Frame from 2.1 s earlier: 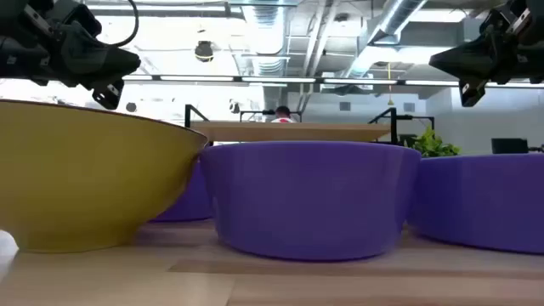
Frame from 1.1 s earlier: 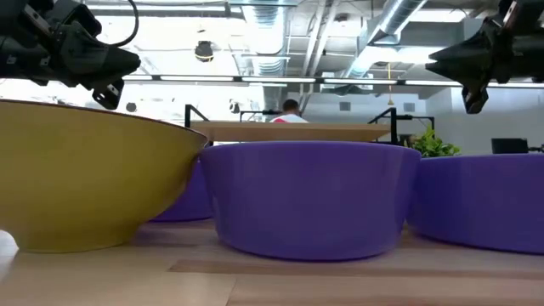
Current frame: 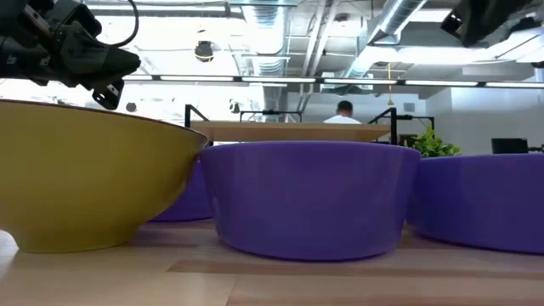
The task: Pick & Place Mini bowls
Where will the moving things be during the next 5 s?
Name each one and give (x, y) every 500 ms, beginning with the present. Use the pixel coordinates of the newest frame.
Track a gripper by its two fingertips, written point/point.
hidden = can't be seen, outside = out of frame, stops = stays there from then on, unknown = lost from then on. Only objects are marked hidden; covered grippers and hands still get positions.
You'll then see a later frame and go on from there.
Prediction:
small yellow bowl: hidden hidden hidden hidden hidden hidden (444, 181) (453, 137) (443, 38) hidden hidden
robot's right gripper: (490, 29)/(469, 47) (529, 111)/(495, 117) (542, 175)/(507, 177) (524, 179)/(491, 180) (494, 183)/(469, 183) (493, 189)/(474, 189) (470, 185)/(469, 185) (488, 132)/(488, 132) outside outside outside

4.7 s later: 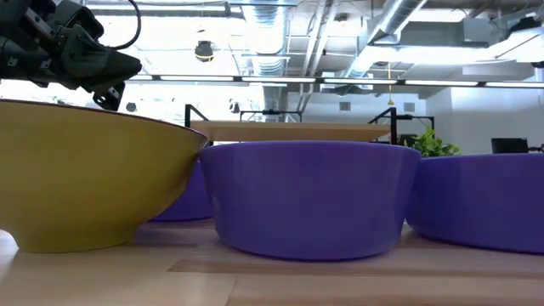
small yellow bowl: hidden hidden hidden (339, 40) (340, 70) (342, 80) (340, 99) (338, 106) (335, 113) stops
robot's right gripper: outside (326, 33)/(326, 33) (358, 47)/(358, 47) (360, 53)/(360, 53) (357, 68)/(357, 68) (354, 75)/(354, 75) (355, 100)/(355, 100) (350, 115)/(350, 115) (350, 114)/(349, 114) (351, 114)/(347, 113) (354, 111)/(344, 109)

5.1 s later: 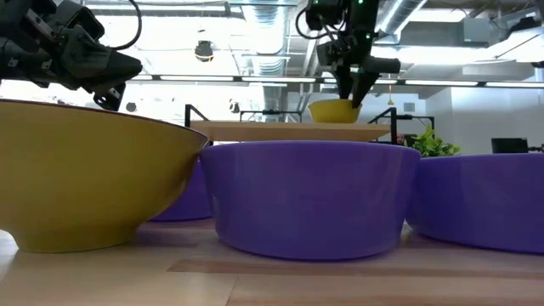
robot's right gripper: (354, 107)/(344, 104) (363, 58)/(353, 51) outside outside outside outside outside (400, 39)/(366, 43) (375, 99)/(355, 102) (364, 126)/(350, 126) (374, 154)/(359, 154)

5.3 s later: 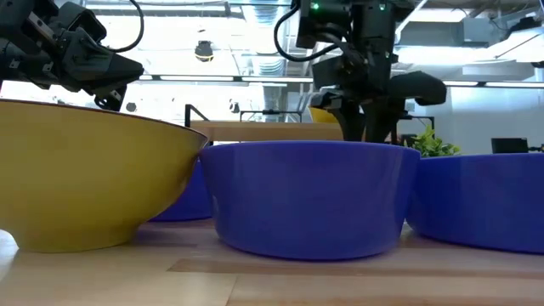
small yellow bowl: hidden hidden hidden hidden hidden (328, 97) hidden hidden hidden (339, 32) (346, 34)
robot's right gripper: (366, 162)/(352, 160) (365, 169)/(351, 167) (364, 189)/(350, 187) (354, 184)/(353, 184) (354, 143)/(354, 143) (363, 31)/(362, 31) outside outside outside (341, 27)/(341, 27) (360, 41)/(360, 41)

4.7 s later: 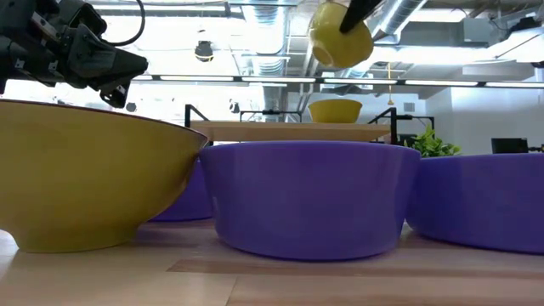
small yellow bowl: (341, 35) (349, 33) (351, 46) (341, 79) (335, 98) (333, 101) (334, 102) stops
robot's right gripper: (343, 33)/(343, 33) (363, 36)/(363, 36) (365, 44)/(365, 44) (351, 79)/(350, 79) (348, 102)/(348, 102) (348, 101)/(347, 101) (348, 101)/(346, 101) (348, 100)/(344, 100) (347, 95)/(342, 93) (349, 79)/(344, 77) (343, 88)/(340, 87)

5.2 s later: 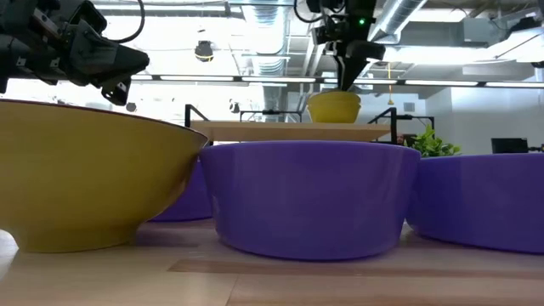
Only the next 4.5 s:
robot's right gripper: (343, 91)/(340, 90) (341, 91)/(338, 90) (341, 91)/(338, 90) (321, 48)/(319, 47) (305, 9)/(300, 11) (303, 13)/(297, 17) (302, 50)/(294, 53) (314, 91)/(304, 90) (310, 138)/(297, 135) (312, 153)/(300, 150)

